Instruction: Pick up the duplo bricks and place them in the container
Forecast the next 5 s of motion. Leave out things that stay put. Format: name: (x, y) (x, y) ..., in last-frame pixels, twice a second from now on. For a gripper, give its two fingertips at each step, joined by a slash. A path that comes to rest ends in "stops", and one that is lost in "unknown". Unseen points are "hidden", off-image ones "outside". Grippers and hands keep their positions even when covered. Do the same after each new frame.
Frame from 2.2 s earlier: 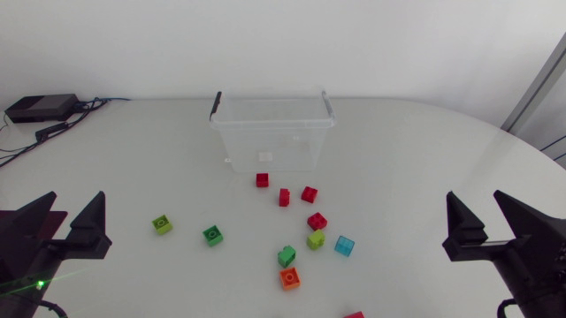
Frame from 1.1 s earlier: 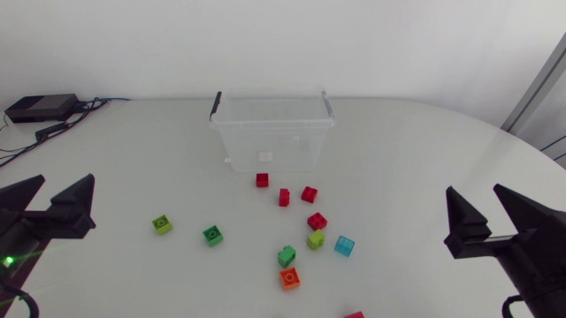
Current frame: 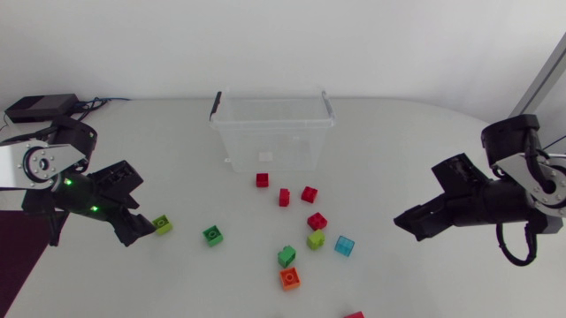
lime green duplo brick: (162, 224) (162, 224) (163, 226) (179, 179) (208, 123) (229, 122) (240, 160) stops
translucent blue duplo brick: (344, 246) (344, 246) (344, 246) (342, 247) (342, 238) (340, 189) (334, 119) (315, 97) (306, 115) (305, 150) (304, 152)
robot's left gripper: (141, 209)/(157, 234) (155, 219)/(163, 243) (168, 228)/(170, 238) (174, 189)/(178, 200) (213, 116)/(219, 124) (242, 104)/(250, 110) (210, 91)/(232, 107) (206, 177)/(217, 208) (209, 214)/(217, 246) (214, 225)/(220, 253) (221, 218)/(224, 230)
robot's right gripper: (391, 226)/(421, 212) (368, 246)/(389, 218) (351, 262)/(368, 229) (342, 270)/(351, 248) (348, 258)/(352, 250) (346, 219)/(351, 212) (334, 136)/(341, 130) (314, 108)/(321, 103) (302, 110)/(308, 105) (301, 112)/(328, 92) (316, 200)/(340, 174)

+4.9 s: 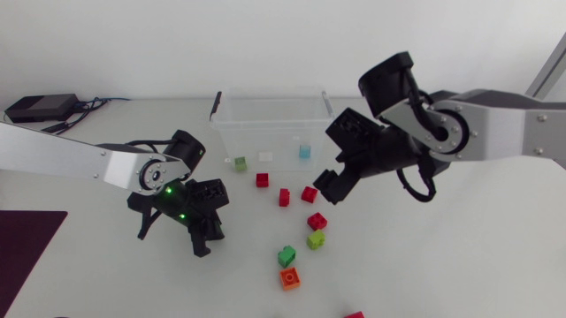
green duplo brick: (213, 230) hidden hidden hidden (258, 156) (258, 156) hidden hidden hidden hidden hidden
red duplo brick: (309, 194) (309, 194) (309, 194) (313, 191) (319, 167) (321, 116) (310, 105) (304, 140) hidden hidden hidden
robot's left gripper: (220, 230)/(222, 241) (231, 135)/(237, 146) (251, 95)/(258, 103) (251, 93)/(267, 109) (241, 113)/(258, 139) (267, 171)/(278, 201) (275, 177)/(294, 202) (280, 185)/(300, 201) (274, 192)/(296, 205) (277, 200)/(287, 206) (262, 165)/(271, 169)
robot's right gripper: (313, 189)/(337, 163) (312, 216)/(330, 192) (305, 206)/(320, 184) (311, 206)/(317, 196) (323, 177)/(329, 168) (325, 121)/(333, 112) (305, 107)/(313, 100) (297, 108)/(316, 93) (310, 117)/(336, 97) (331, 154)/(358, 131) (323, 210)/(348, 186)

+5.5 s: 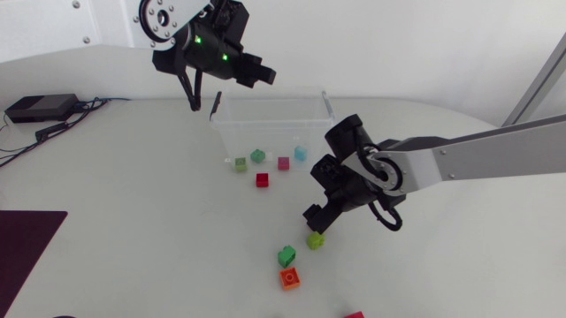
red duplo brick: hidden (258, 111) (270, 140) (270, 140) (270, 140) hidden (270, 140) (270, 140) hidden hidden (270, 140)
red duplo brick: hidden hidden hidden (328, 123) hidden (305, 140) stops
green duplo brick: (287, 256) (287, 256) (287, 256) (287, 256) (287, 256) (287, 256) hidden hidden hidden hidden (264, 146)
robot's left gripper: (250, 78)/(259, 82) (248, 100)/(264, 107) (231, 106)/(259, 122) (239, 174)/(261, 201) (255, 210)/(273, 243) (272, 233)/(288, 271) (272, 239)/(292, 273) (280, 246)/(293, 267) (266, 236)/(271, 244) (263, 119)/(271, 125) (262, 108)/(272, 114)
robot's right gripper: (309, 224)/(333, 201) (308, 232)/(328, 212) (330, 213)/(338, 206) (324, 120)/(336, 114) (304, 104)/(314, 99) (322, 104)/(352, 91) (337, 172)/(369, 154) (337, 214)/(366, 191) (321, 253)/(345, 224) (309, 253)/(332, 226) (315, 249)/(325, 237)

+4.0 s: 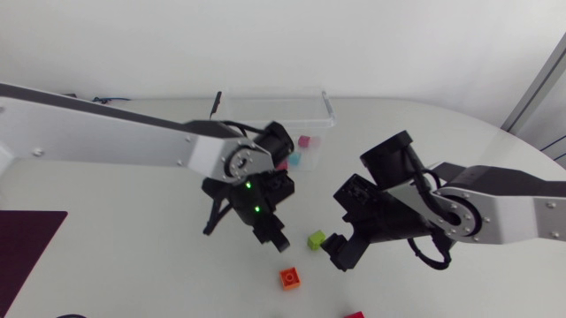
green duplo brick: hidden hidden (264, 146) (262, 159) (262, 159) (262, 159) hidden (262, 159) hidden (262, 159) (262, 159)
lime green duplo brick: (316, 239) hidden hidden (330, 180) (323, 105) (301, 114) (286, 143) stops
orange duplo brick: (289, 278) (289, 278) (289, 278) (289, 278) (289, 278) (289, 278) (289, 278) (289, 278) hidden (275, 138) (270, 125)
robot's left gripper: (266, 236)/(271, 244) (263, 119)/(271, 125) (262, 108)/(272, 114) (238, 97)/(265, 115) (255, 182)/(274, 216) (271, 235)/(282, 279) (278, 257)/(285, 303) (285, 266)/(291, 299) (279, 278)/(282, 293) (270, 186)/(276, 199) (267, 107)/(276, 115)
robot's right gripper: (321, 253)/(345, 224) (309, 253)/(332, 226) (315, 249)/(325, 237) (336, 178)/(346, 171) (321, 115)/(331, 109) (298, 108)/(320, 97) (341, 146)/(372, 126) (350, 229)/(378, 201) (370, 295)/(381, 247) outside/(363, 290) outside/(351, 303)

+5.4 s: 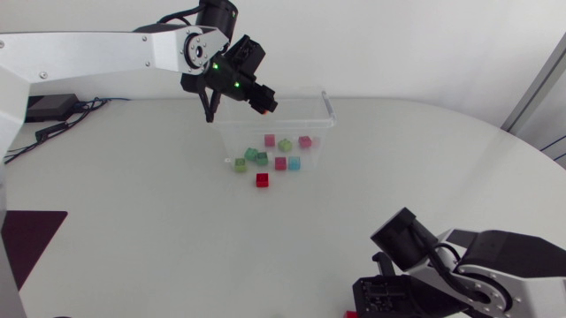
orange duplo brick: (264, 108) (271, 148) stops
red duplo brick: (354, 316) (356, 216) (338, 131) (318, 103) (301, 125) (295, 147) (295, 147) (295, 147) (295, 147) hidden hidden
robot's left gripper: (260, 99)/(275, 109) (243, 133)/(262, 163) (244, 230)/(248, 275) (244, 263)/(243, 313) (255, 282)/outside (270, 299)/outside (272, 310)/outside (272, 312)/outside (265, 101)/(272, 107) (257, 101)/(278, 114) (217, 64)/(249, 80)
robot's right gripper: outside (357, 236)/(359, 225) (335, 145)/(341, 139) (315, 111)/(321, 106) (317, 113)/(339, 95) (362, 158)/(388, 136) (387, 175)/(412, 153) (393, 184)/(416, 161) (378, 196)/(401, 168) (376, 207)/(399, 176) (321, 213)/(338, 180)

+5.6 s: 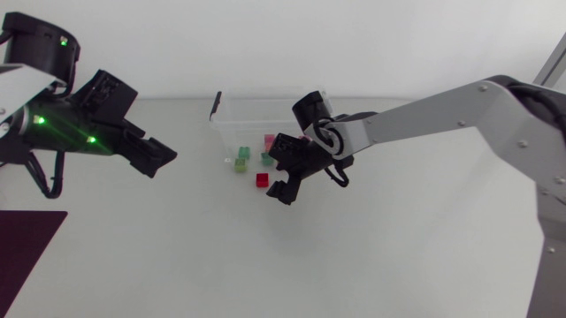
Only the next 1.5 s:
robot's left gripper: (146, 138)/(178, 161) (121, 174)/(155, 197) (106, 185)/(141, 208) (99, 187)/(135, 211)
robot's right gripper: (268, 199)/(279, 172) (260, 194)/(268, 169) (257, 199)/(265, 174) (259, 201)/(266, 176)

